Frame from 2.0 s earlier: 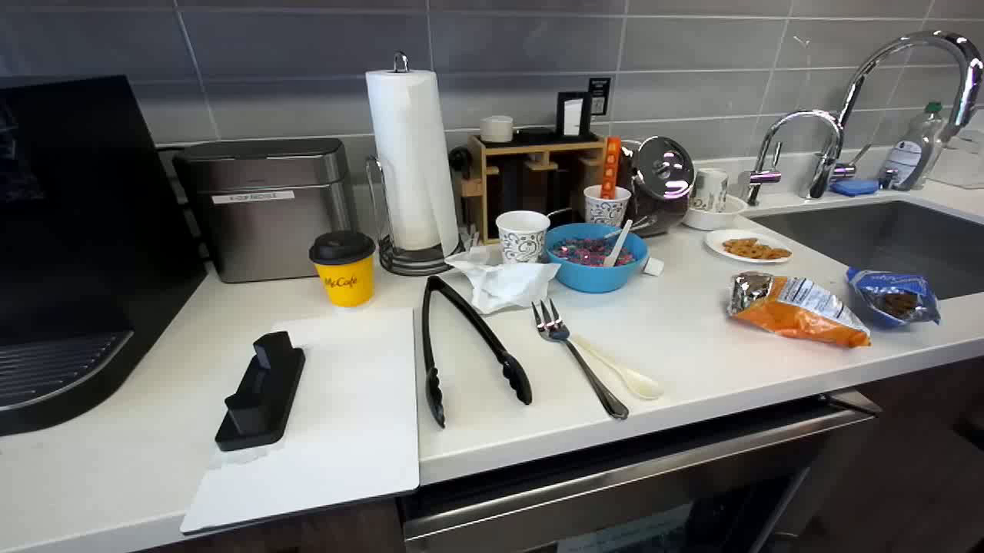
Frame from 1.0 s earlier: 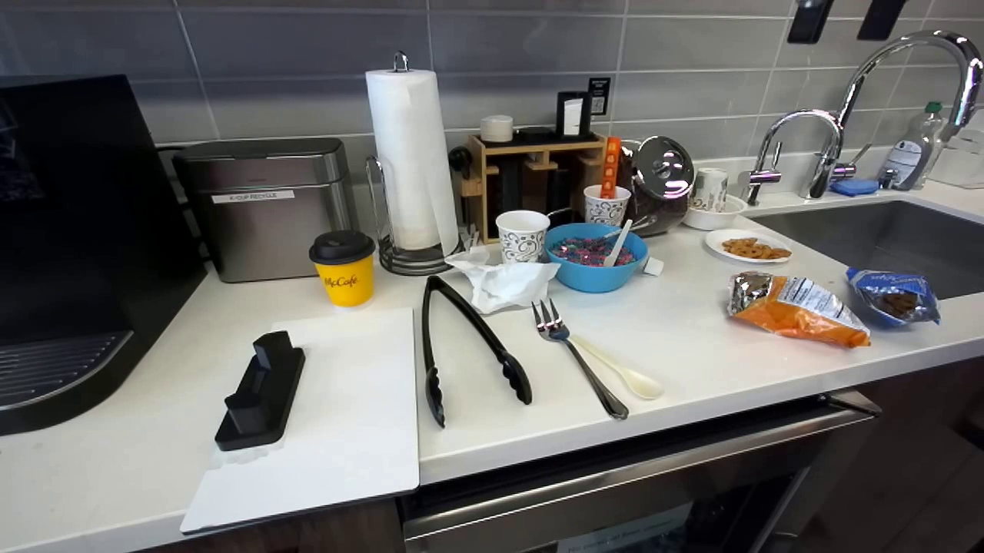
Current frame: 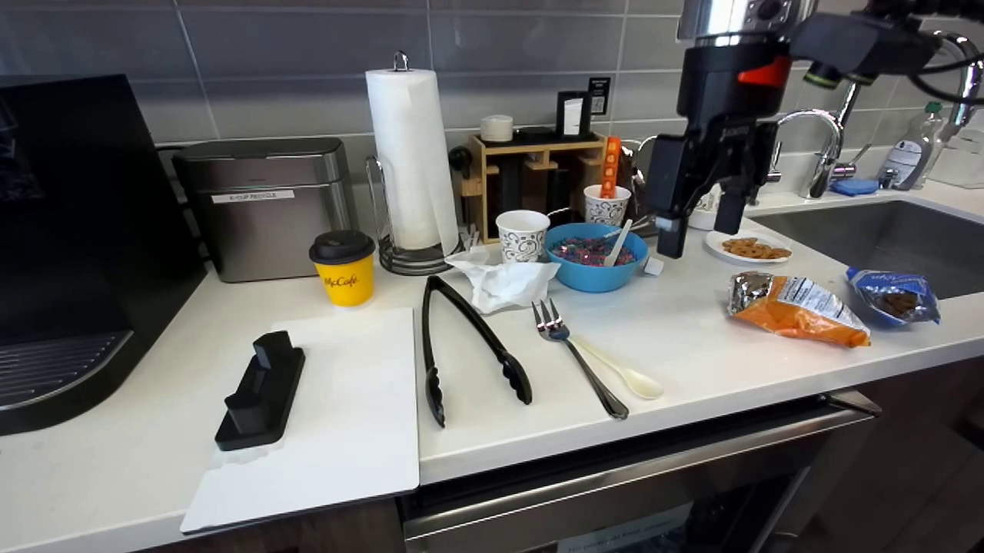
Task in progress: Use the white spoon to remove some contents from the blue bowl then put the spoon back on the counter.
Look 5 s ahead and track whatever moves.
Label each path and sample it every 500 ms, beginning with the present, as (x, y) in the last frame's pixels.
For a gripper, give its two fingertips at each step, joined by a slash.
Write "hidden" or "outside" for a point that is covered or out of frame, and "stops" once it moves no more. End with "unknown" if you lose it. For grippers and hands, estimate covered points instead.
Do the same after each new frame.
white plastic spoon: (621, 369) (621, 369) (621, 369) (621, 369) (621, 369) (621, 369) (621, 369) (623, 369) (625, 367) (634, 360) (609, 298)
gripper: (723, 232)/(672, 253) (693, 254)/(644, 276) (690, 259)/(642, 281) (667, 300)/(621, 323) (648, 320)/(603, 345) (634, 321)/(589, 345) (636, 321)/(594, 342) (639, 335)/(598, 358) (628, 342)/(598, 359) (614, 342)/(608, 346) (591, 283)/(585, 286)

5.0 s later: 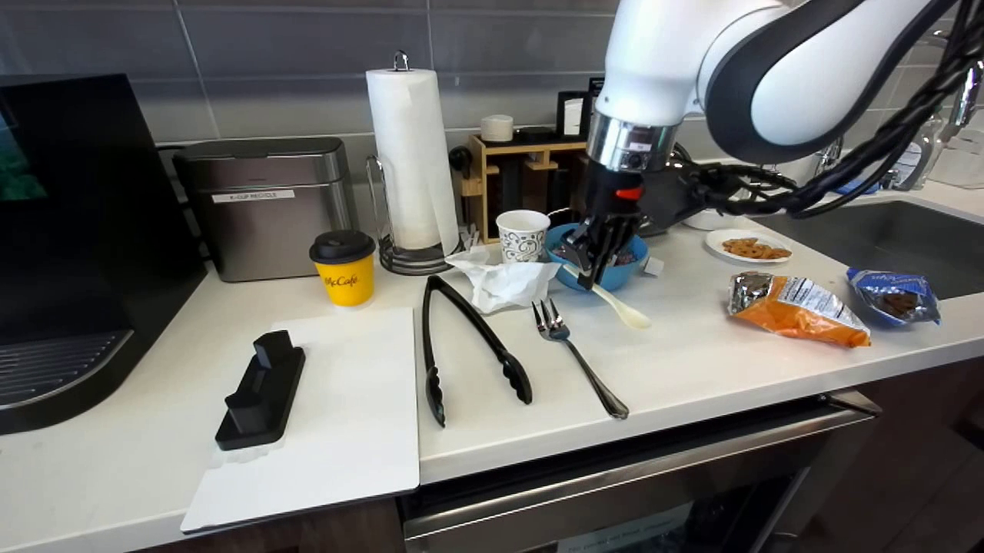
white plastic spoon: (609, 298) (596, 210) (586, 201) (553, 204) (552, 198) (560, 201) (568, 207) (575, 214) (580, 223) (584, 226) (584, 232)
gripper: (591, 283)/(585, 286) (576, 187)/(570, 190) (567, 183)/(562, 186) (538, 189)/(534, 192) (539, 183)/(536, 185) (548, 185)/(544, 187) (558, 193)/(555, 195) (567, 199)/(562, 201) (572, 207)/(566, 208) (578, 208)/(572, 209) (578, 220)/(572, 221)

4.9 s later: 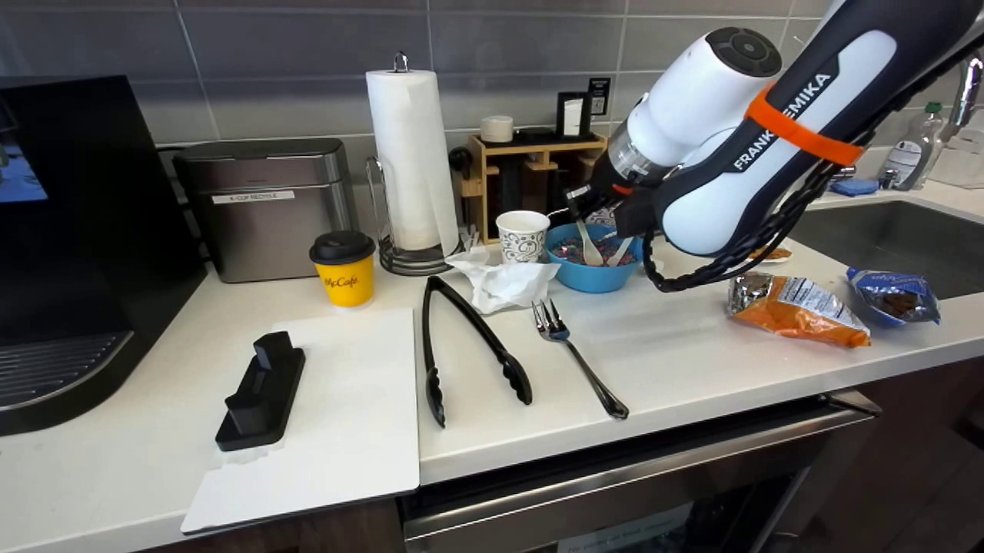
white plastic spoon: (584, 232) (584, 234) (587, 235) (588, 236) (588, 238) (587, 236) (586, 224) (589, 221) (616, 223) (641, 238) (666, 257)
spoonful of colorful pieces: (600, 260) (600, 261) (603, 263) (606, 262) (607, 261) (607, 257) (607, 244) (612, 237) (646, 233) (675, 245) (704, 260)
gripper: (578, 218)/(572, 219) (580, 222)/(574, 224) (583, 228)/(577, 229) (584, 227)/(578, 230) (584, 230)/(578, 233) (580, 232)/(575, 234) (580, 218)/(574, 220) (578, 212)/(572, 214) (598, 210)/(593, 214) (616, 235)/(614, 240) (641, 252)/(641, 256)

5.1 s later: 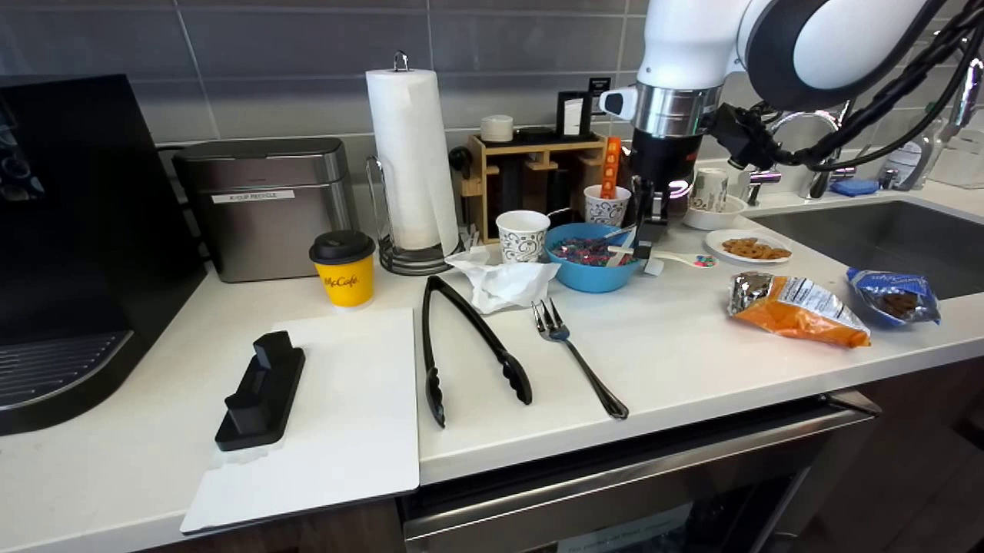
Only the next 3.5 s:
white plastic spoon: (666, 257) (661, 276) (655, 313) (648, 325) stops
spoonful of colorful pieces: (704, 260) (701, 277) (693, 312) (683, 323) stops
gripper: (639, 251)/(640, 256) (636, 271)/(637, 277) (629, 308)/(631, 314) (624, 324)/(626, 330) (621, 322)/(626, 333) (607, 301)/(618, 331) (662, 226)/(655, 239) (794, 167)/(773, 171)

